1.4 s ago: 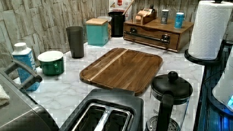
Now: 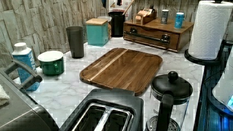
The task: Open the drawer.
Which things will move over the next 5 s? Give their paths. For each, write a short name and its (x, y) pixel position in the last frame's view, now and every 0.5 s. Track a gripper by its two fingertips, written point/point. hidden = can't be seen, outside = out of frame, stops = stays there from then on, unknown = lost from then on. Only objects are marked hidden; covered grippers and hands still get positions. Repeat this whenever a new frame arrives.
wooden drawer with black handle: (150, 38) (150, 38) (150, 38) (150, 38) (150, 38) (150, 38) (150, 38) (150, 38) (149, 39) (146, 40) (143, 42)
black robot gripper: (104, 7)/(119, 5) (120, 12)/(133, 9) (130, 18)/(141, 14) (135, 25)/(144, 20) (134, 33)/(144, 27) (134, 40)/(144, 34) (135, 45)/(146, 38) (136, 47)/(146, 40) (133, 49)/(143, 42) (126, 52)/(137, 45) (119, 55)/(130, 49)

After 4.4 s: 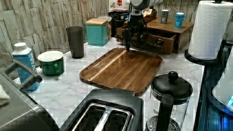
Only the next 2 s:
wooden drawer with black handle: (146, 40) (143, 42) (142, 43) stops
black robot gripper: (128, 51)/(139, 44) (119, 55)/(131, 48) (116, 56)/(128, 49) stops

